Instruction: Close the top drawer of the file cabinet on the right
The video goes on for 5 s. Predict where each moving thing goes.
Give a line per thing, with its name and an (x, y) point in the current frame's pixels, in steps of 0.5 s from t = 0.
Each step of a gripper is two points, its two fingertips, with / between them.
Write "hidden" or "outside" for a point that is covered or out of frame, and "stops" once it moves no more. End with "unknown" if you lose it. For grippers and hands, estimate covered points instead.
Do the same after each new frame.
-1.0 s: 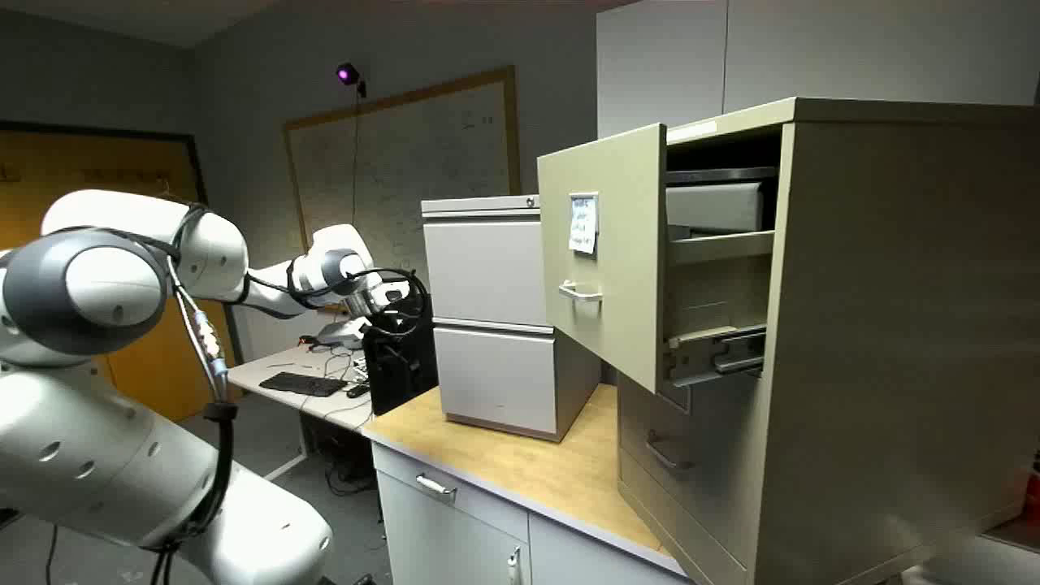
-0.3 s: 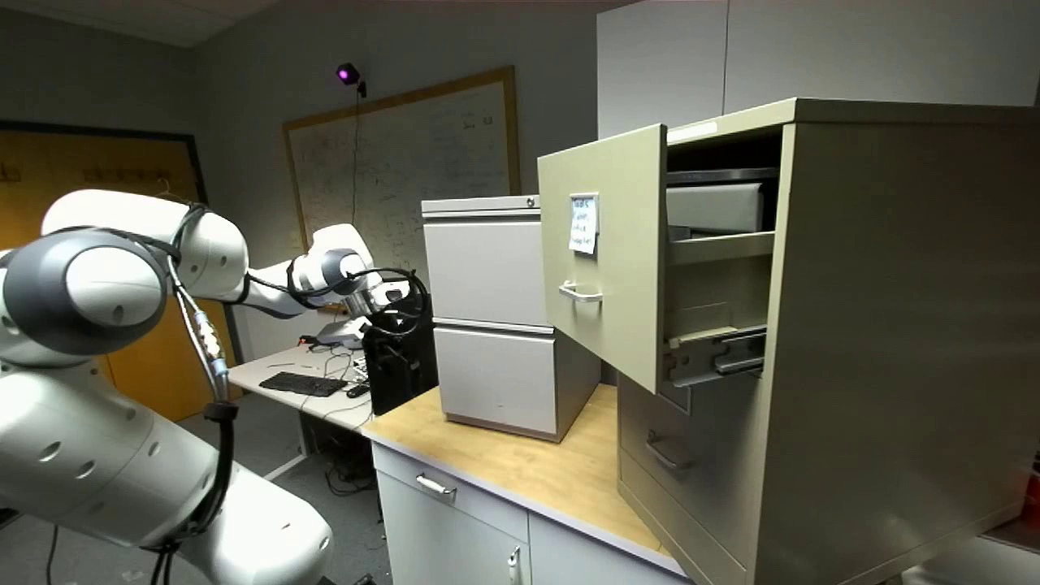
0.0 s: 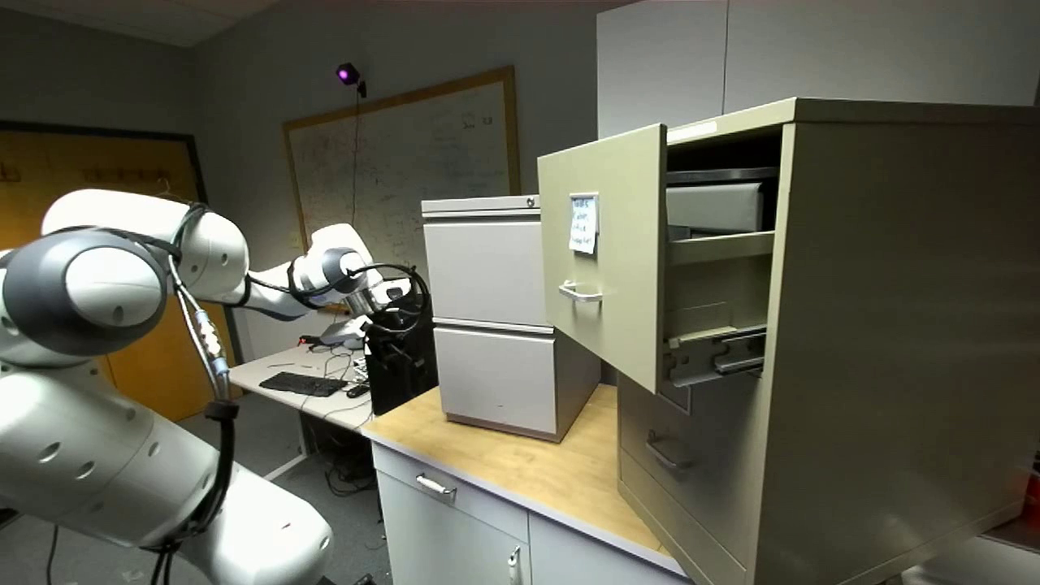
beige file cabinet drawer with paper note: (640, 257) (640, 257) (640, 257) (640, 257) (640, 257) (640, 257) (644, 256) (655, 253) (668, 250) (682, 247) (689, 245)
gripper: (421, 373)/(398, 375) (439, 360)/(427, 362) (456, 344)/(455, 344) (484, 318)/(484, 318) (508, 294)/(508, 294) (529, 278)/(529, 278) (554, 275)/(554, 275) (569, 274)/(569, 274) (592, 272)/(592, 272) (611, 270)/(611, 270) (619, 273)/(619, 273)

